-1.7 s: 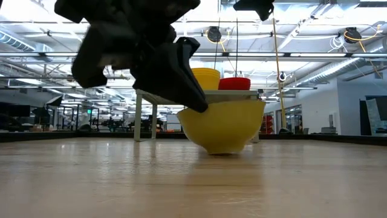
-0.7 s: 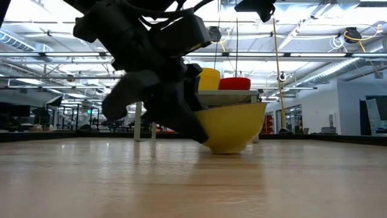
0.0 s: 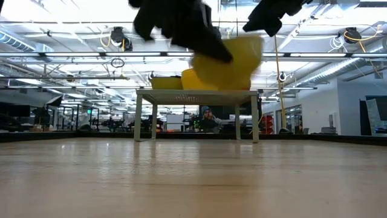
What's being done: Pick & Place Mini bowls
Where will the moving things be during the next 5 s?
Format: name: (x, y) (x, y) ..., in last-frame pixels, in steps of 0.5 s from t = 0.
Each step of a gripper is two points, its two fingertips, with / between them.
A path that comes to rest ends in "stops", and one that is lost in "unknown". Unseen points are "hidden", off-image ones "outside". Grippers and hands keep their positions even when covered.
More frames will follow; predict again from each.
yellow mini bowl: (227, 62) (192, 63) (164, 65) (165, 72) (164, 77) stops
robot's left gripper: (233, 57)/(233, 58) (187, 19)/(187, 19) (174, 66)/(174, 66) (176, 72)/(177, 72) (174, 69)/(178, 69) (185, 57)/(191, 55) (200, 38)/(205, 28) (201, 17)/(204, 0) (199, 6)/outside stops
robot's right gripper: (248, 24)/(245, 32) (260, 7)/(255, 16) (260, 9)/(254, 17) (260, 26)/(254, 32) (260, 26)/(254, 32) outside outside outside outside outside outside

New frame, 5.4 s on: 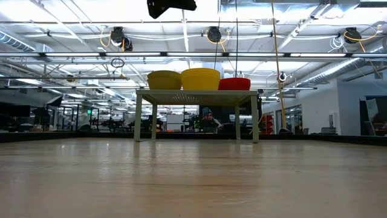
yellow mini bowl: hidden hidden hidden hidden hidden hidden (215, 124) (212, 126) (210, 129) stops
robot's left gripper: (197, 7)/outside (197, 7)/outside (194, 11)/outside (194, 11)/outside (195, 10)/outside (195, 10)/outside (193, 12)/outside (191, 15)/outside (192, 25)/(192, 11) (199, 88)/(195, 87) (201, 108)/(198, 111)
robot's right gripper: outside outside outside outside outside (245, 128)/(245, 128) (209, 129)/(209, 129) (213, 109)/(211, 109) (285, 32)/(275, 47) outside/(302, 3) (330, 27)/(315, 42)

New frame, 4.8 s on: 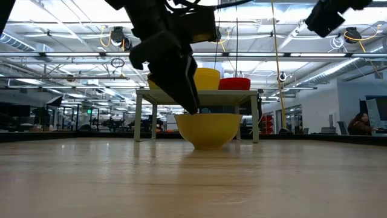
yellow mini bowl: (209, 130) (209, 130) (209, 130) (205, 128) (203, 122) (207, 89) (201, 39) (173, 53) (165, 64) (164, 68) (163, 73)
robot's left gripper: (200, 108)/(197, 111) (201, 115)/(196, 118) (199, 122)/(195, 126) (197, 123)/(194, 126) (197, 123)/(197, 123) (213, 84)/(213, 84) (204, 23)/(204, 23) (176, 50)/(177, 50) (173, 60)/(173, 60) (169, 66)/(169, 66) (170, 70)/(170, 70)
robot's right gripper: (326, 12)/(311, 29) (331, 41)/(314, 56) (325, 28)/(307, 44) (335, 23)/(314, 40) (343, 17)/(319, 35) (335, 24)/(314, 41) (335, 30)/(314, 47) stops

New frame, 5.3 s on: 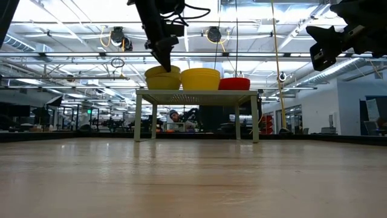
robot's left gripper: (169, 71)/(170, 71) (166, 68)/(170, 70) (164, 40)/(169, 39) (117, 12)/(124, 8) (81, 21)/(90, 17) (104, 48)/(112, 43) (113, 66)/(121, 60) (105, 84)/(114, 78) (103, 96)/(111, 89) stops

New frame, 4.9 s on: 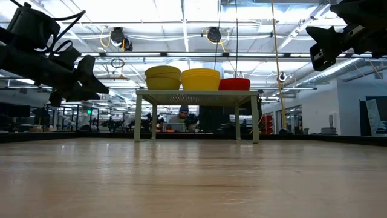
robot's left gripper: (102, 97)/(110, 91) (102, 85)/(109, 77) (98, 71)/(104, 61) (96, 70)/(102, 60) stops
robot's right gripper: (335, 31)/(314, 48) (340, 9)/(318, 27) outside/(319, 5) outside/(311, 12) (309, 16)/(306, 27) (308, 20)/(306, 30) stops

